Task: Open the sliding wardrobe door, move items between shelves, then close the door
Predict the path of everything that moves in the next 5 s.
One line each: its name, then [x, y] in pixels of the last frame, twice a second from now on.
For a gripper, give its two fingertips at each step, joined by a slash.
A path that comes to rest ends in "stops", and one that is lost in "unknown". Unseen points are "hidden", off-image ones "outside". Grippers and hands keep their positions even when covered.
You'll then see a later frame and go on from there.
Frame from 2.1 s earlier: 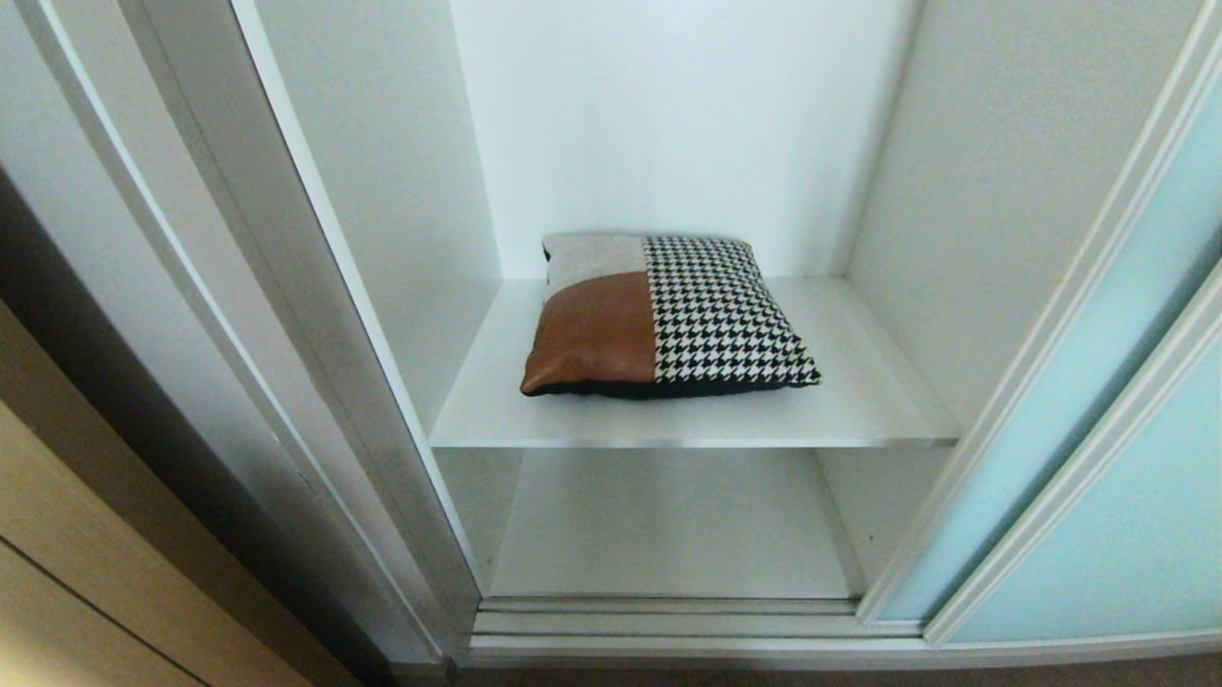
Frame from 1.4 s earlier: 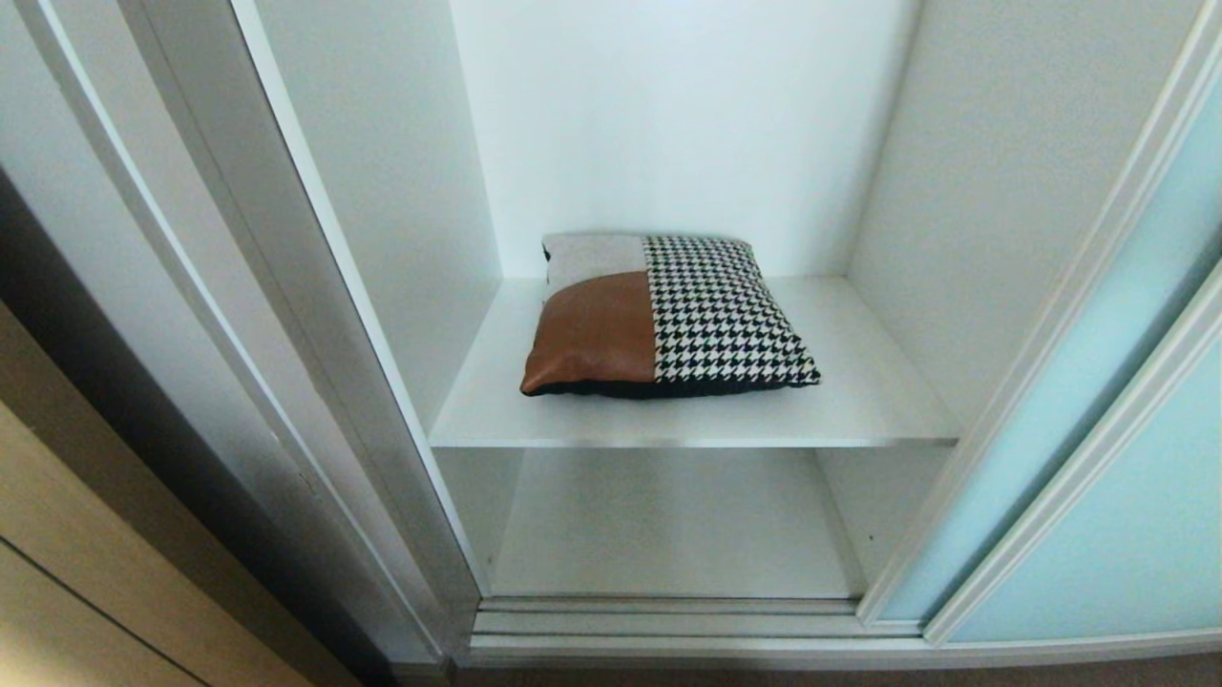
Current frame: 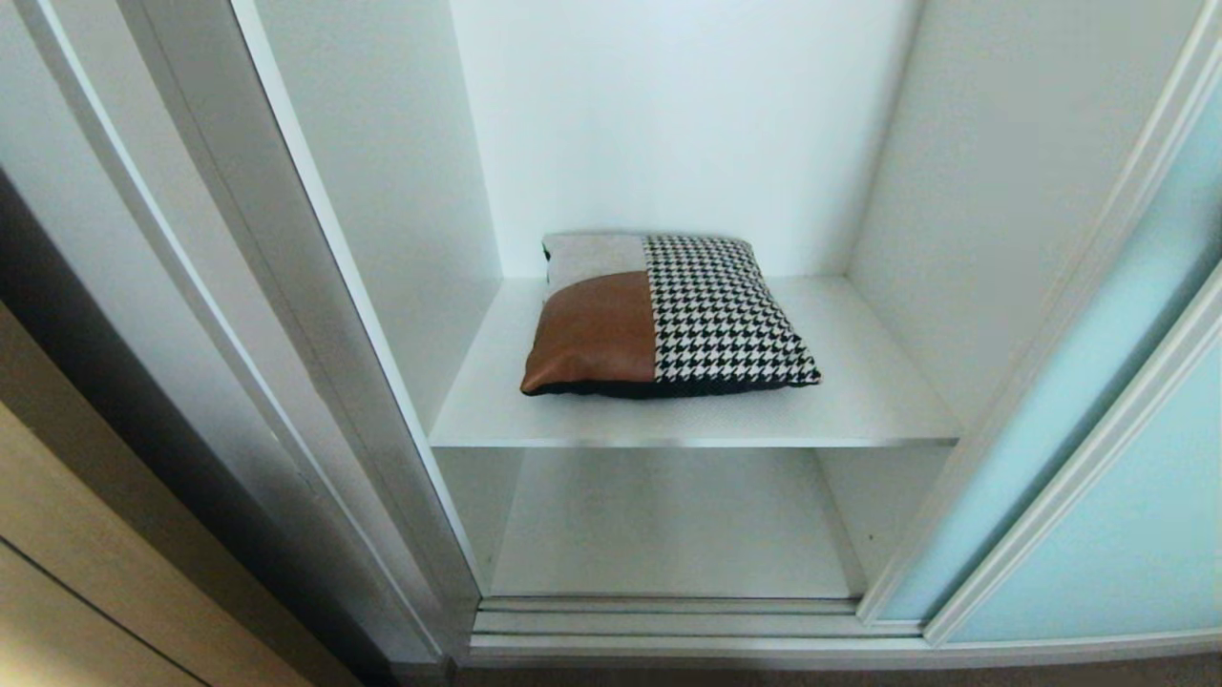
light blue sliding wardrobe door: [1123, 517] [1123, 517] [1123, 517] [1123, 517] [1123, 517] [1123, 517] [1120, 511] [1108, 481] [1086, 435] [1062, 385] [1040, 357]
robot's right gripper: outside outside outside outside outside outside outside [1186, 279]/[1187, 280] [1121, 290]/[1121, 291] [1029, 303]/[1030, 304] [990, 289]/[991, 290]

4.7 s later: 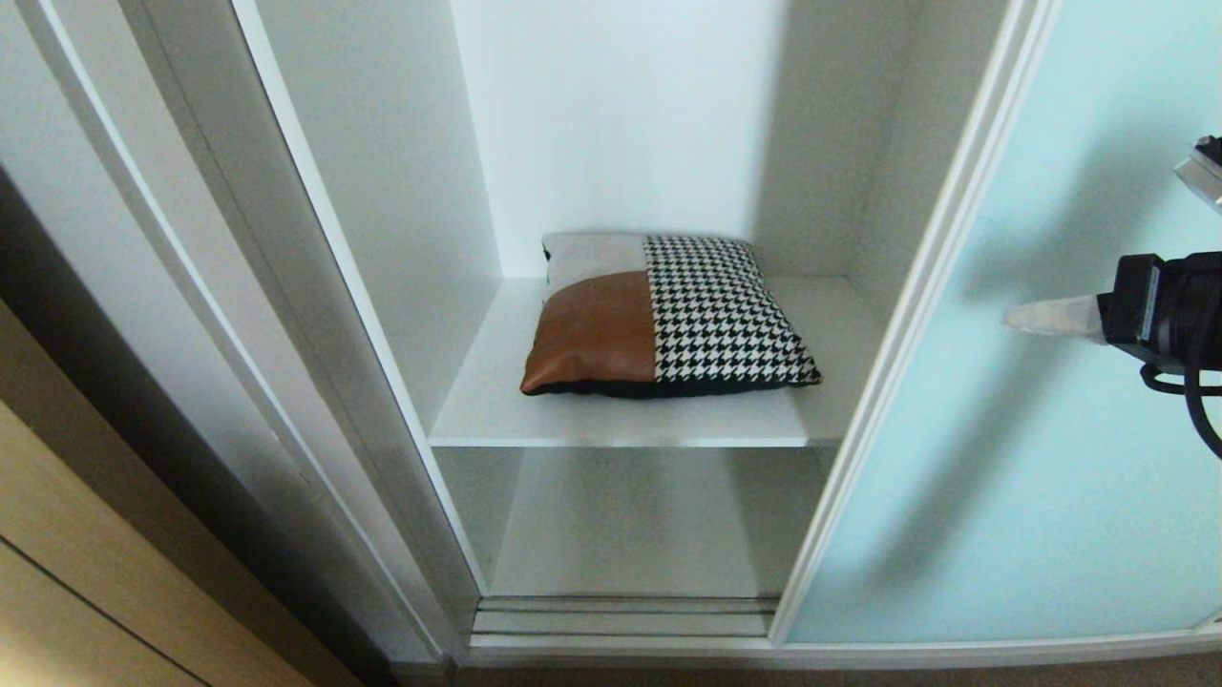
light blue sliding wardrobe door: [1050, 363] [1032, 352] [1016, 343] stops
robot's right gripper: [1006, 304]/[1007, 305] [971, 278]/[973, 278] [904, 258]/[905, 259] [854, 236]/[856, 237] [881, 231]/[883, 232] [909, 229]/[910, 230] [919, 239]/[920, 239] [892, 248]/[894, 249] [880, 234]/[881, 235] [907, 224]/[908, 225] [897, 233]/[898, 233]

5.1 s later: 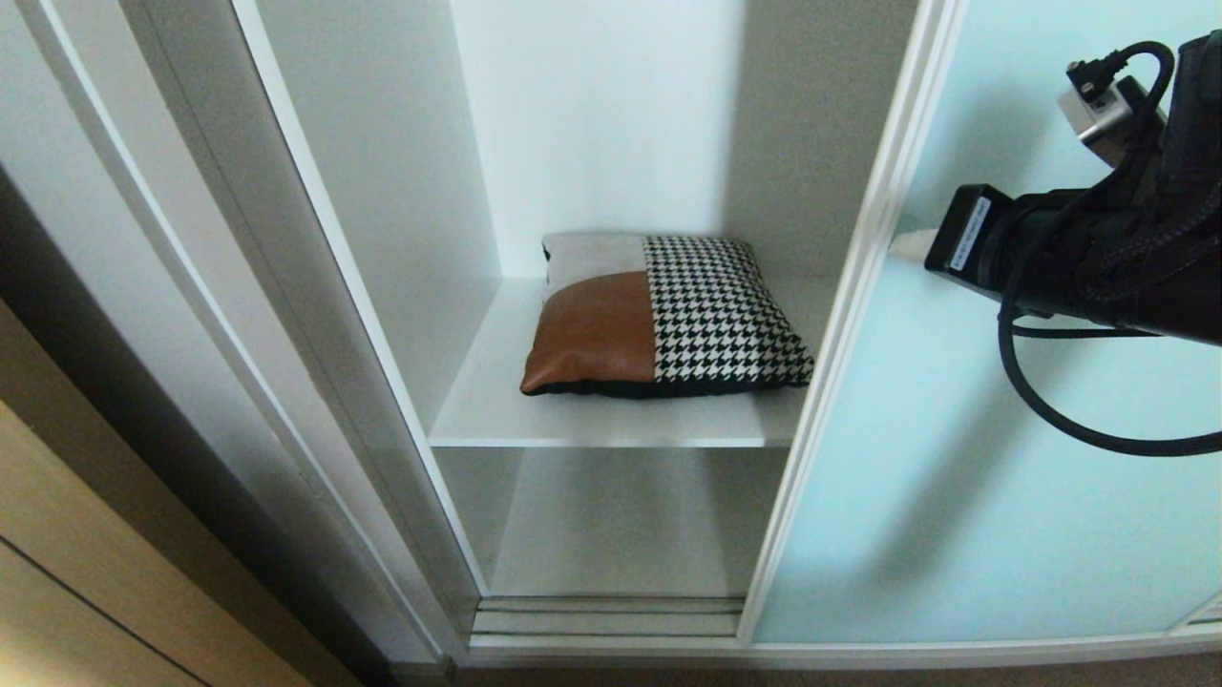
light blue sliding wardrobe door: [1023, 345] [1011, 340] [970, 328] [929, 319] [897, 312] [872, 306] [849, 302] stops
robot's right gripper: [894, 234]/[896, 235] [853, 246]/[855, 246] [754, 266]/[756, 267] [684, 302]/[686, 302] [859, 239]/[861, 240] outside outside outside outside outside outside

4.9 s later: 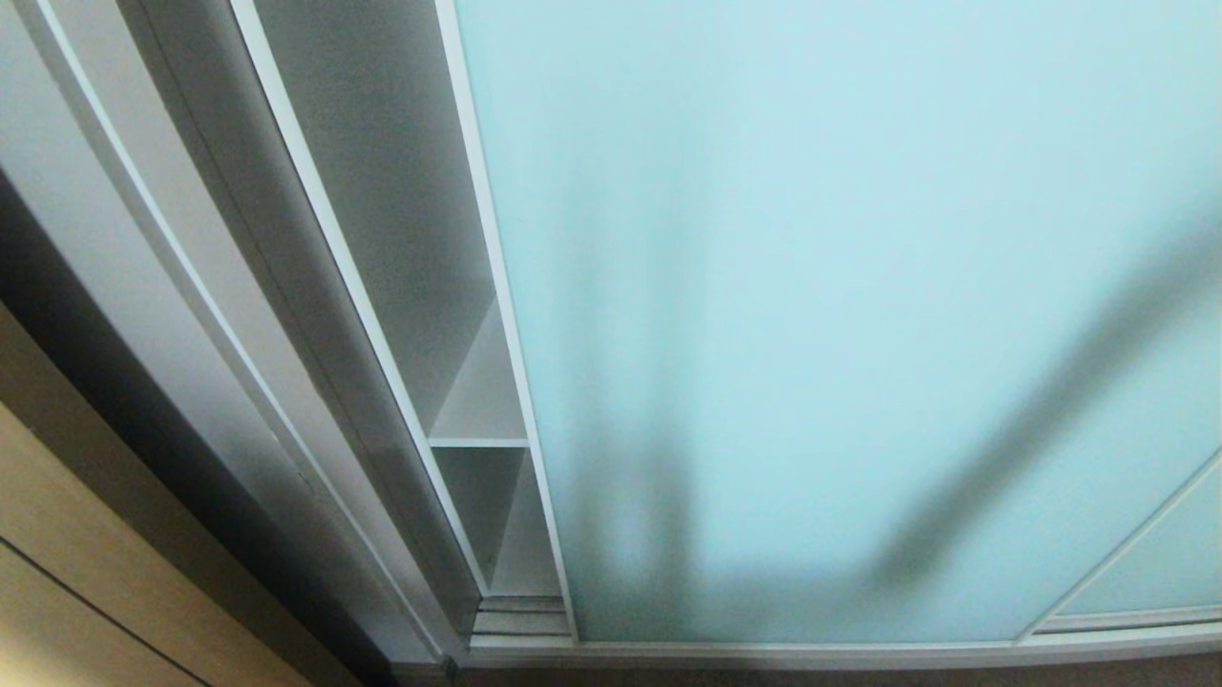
light blue sliding wardrobe door: [846, 302] [846, 302] [846, 302] [846, 302] [846, 302] [846, 302] [846, 302] [839, 300] [818, 296] [797, 291] [774, 288]

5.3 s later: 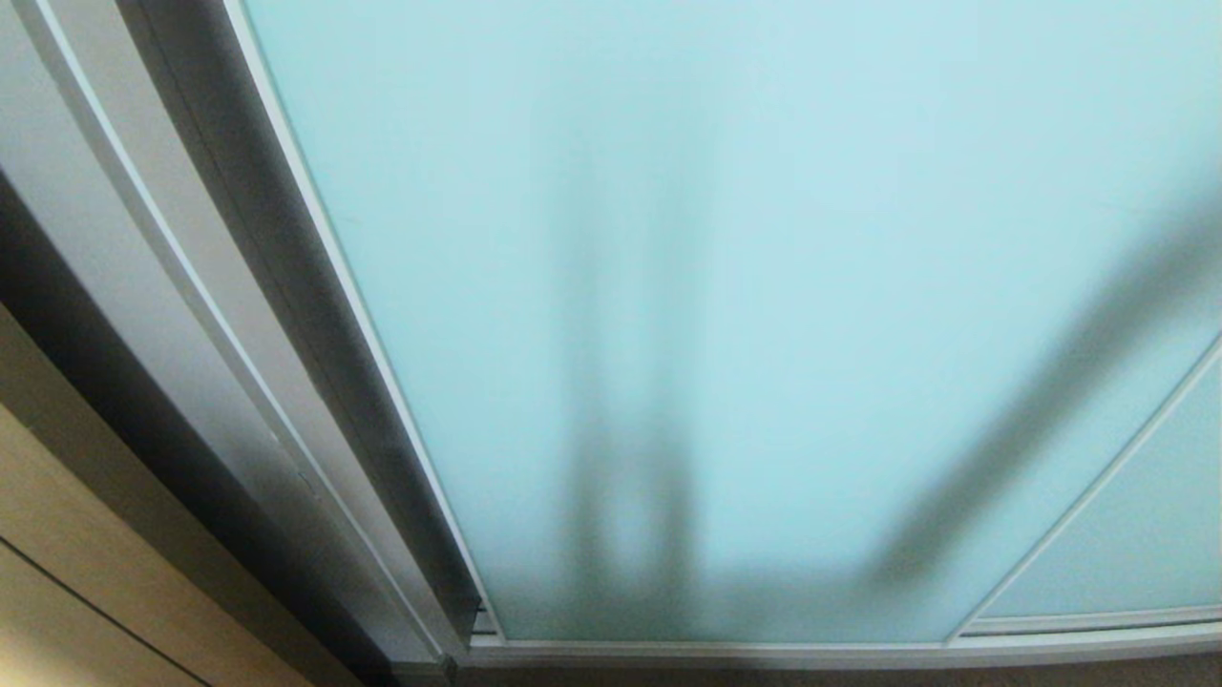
light blue sliding wardrobe door: [760, 286] [751, 284] [739, 282] stops
robot's right gripper: outside [1218, 283]/[1219, 284] [1199, 280]/[1200, 281] [1200, 278]/[1201, 279] [1199, 279]/[1200, 281] [1208, 273]/[1209, 274] outside [1074, 23]/outside outside outside outside

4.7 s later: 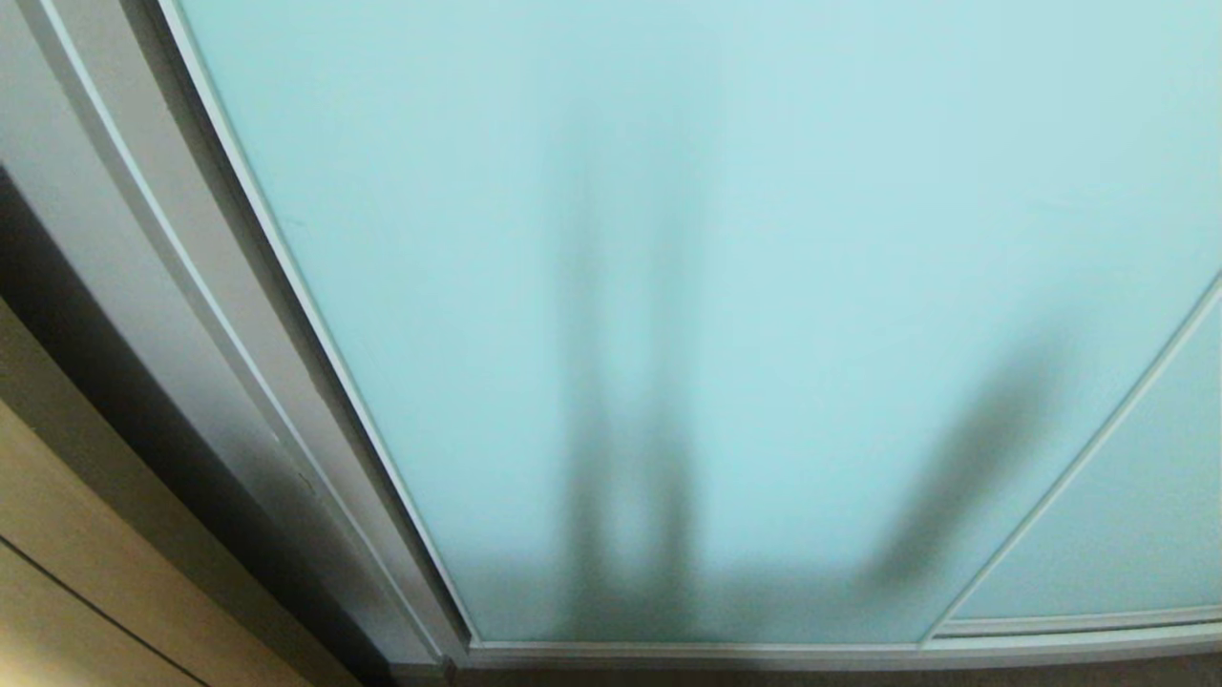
robot's left gripper: outside outside outside outside outside outside outside outside outside outside [112, 227]/[114, 227]

